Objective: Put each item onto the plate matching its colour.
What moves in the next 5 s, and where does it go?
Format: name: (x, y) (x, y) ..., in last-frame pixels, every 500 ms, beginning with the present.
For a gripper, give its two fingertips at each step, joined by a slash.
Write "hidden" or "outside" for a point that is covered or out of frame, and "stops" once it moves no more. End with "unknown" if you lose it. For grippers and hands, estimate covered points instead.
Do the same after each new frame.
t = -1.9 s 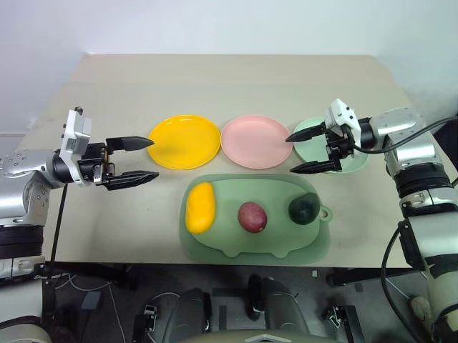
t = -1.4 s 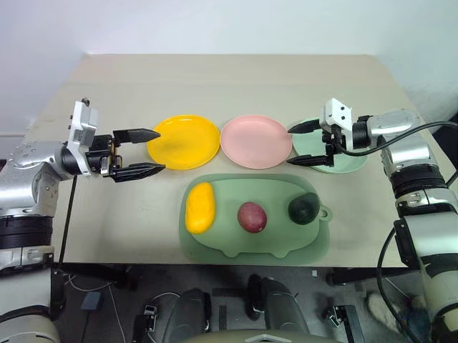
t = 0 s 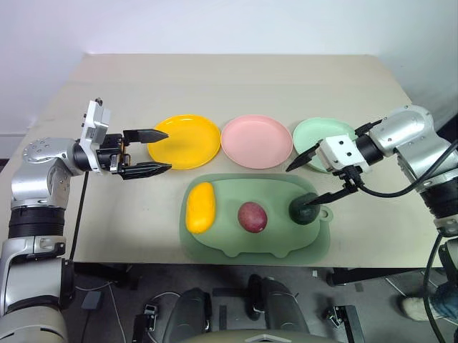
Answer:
dark green avocado: (304, 209) (305, 209) (306, 210) (305, 208) (304, 208) (303, 207) (302, 206) (291, 196) (278, 181) (290, 158) (309, 141)
right gripper: (286, 171)/(306, 204) (286, 170)/(306, 203) (286, 165)/(304, 199) (284, 179)/(311, 212) (287, 191)/(316, 220) (285, 193)/(313, 220) (282, 194)/(310, 219) (279, 186)/(298, 208) (268, 170)/(282, 194) (283, 148)/(291, 171) (302, 133)/(305, 152)

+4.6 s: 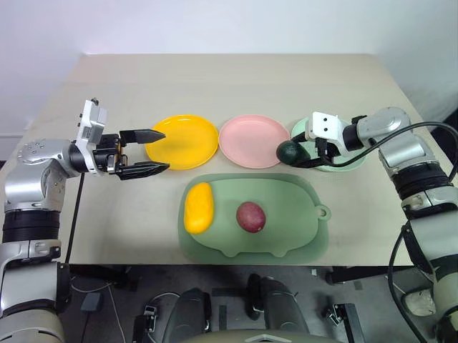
dark green avocado: (293, 153) (313, 139) (324, 139) (338, 133) (335, 132) (335, 132) (335, 133) (333, 134) (330, 132) stops
left gripper: (166, 136)/(170, 165) (167, 136)/(171, 166) (167, 137)/(171, 166) (167, 137)/(172, 166) (169, 137)/(173, 166) (170, 137)/(173, 167) (171, 138)/(174, 167) (172, 139)/(175, 168) (172, 149)/(172, 179) (169, 159)/(163, 189) (170, 159)/(164, 190)
right gripper: (288, 143)/(293, 166) (306, 131)/(308, 149) (320, 130)/(321, 149) (308, 108)/(294, 132) (298, 125)/(285, 147) (290, 145)/(279, 166) (274, 163)/(264, 188) (258, 179)/(250, 206) (248, 189)/(242, 218) (247, 197)/(242, 227) (248, 202)/(245, 232)

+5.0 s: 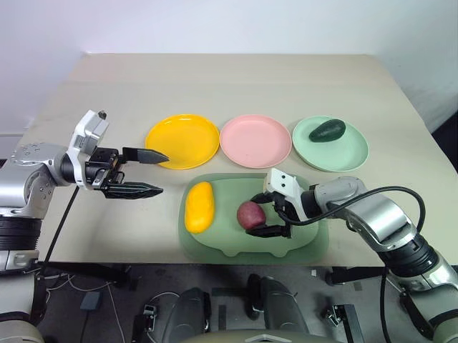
reddish-purple passion fruit: (251, 216) (248, 203) (258, 147) (252, 150) stops
left gripper: (170, 159)/(164, 190) (170, 159)/(165, 190) (172, 157)/(167, 188) (170, 159)/(165, 189) (172, 159)/(167, 189) (180, 155)/(180, 183) (181, 165)/(180, 194) (182, 166)/(184, 192) (187, 136)/(199, 152) (202, 179)/(208, 189) (188, 162)/(203, 175)
right gripper: (248, 202)/(245, 232) (245, 191)/(239, 217) (260, 140)/(246, 156) (258, 136)/(240, 151) (258, 111)/(238, 124) (264, 112)/(250, 130) (268, 130)/(266, 161) (268, 140)/(268, 170) (263, 138)/(261, 167) (262, 136)/(259, 164) (259, 134)/(255, 162)

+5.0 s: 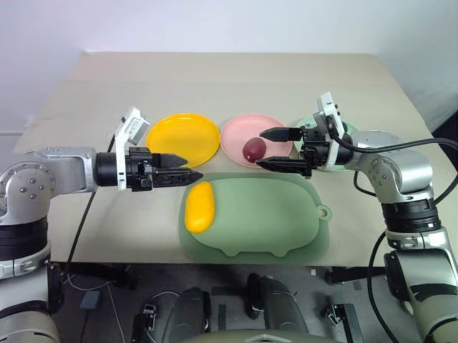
yellow mango: (200, 208) (200, 208) (200, 208) (201, 208) (205, 211) (209, 216) (207, 216) (205, 216) (205, 215) (206, 215) (193, 190)
left gripper: (188, 162)/(203, 175) (192, 171)/(209, 185) (186, 192)/(205, 202) (186, 192)/(206, 201) (188, 197)/(206, 205) (189, 202)/(205, 209) (187, 199)/(203, 208) (190, 196)/(210, 206) (197, 204)/(216, 214) (201, 208)/(217, 218) (188, 187)/(205, 197)

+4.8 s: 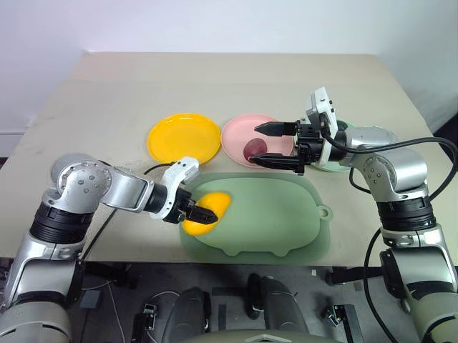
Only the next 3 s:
yellow mango: (206, 214) (172, 155) (165, 146) (170, 146) (175, 146) (178, 146) (178, 145)
left gripper: (202, 209)/(218, 219) (168, 153)/(184, 163) (162, 146)/(174, 153) (164, 137)/(179, 144) (165, 128)/(184, 136) (164, 115)/(189, 124) (179, 108)/(206, 125)
right gripper: (254, 129)/(248, 159) (253, 129)/(248, 159) (251, 130)/(246, 159) (251, 130)/(246, 159) (251, 130)/(246, 159) (250, 129)/(245, 159) (266, 121)/(254, 145)

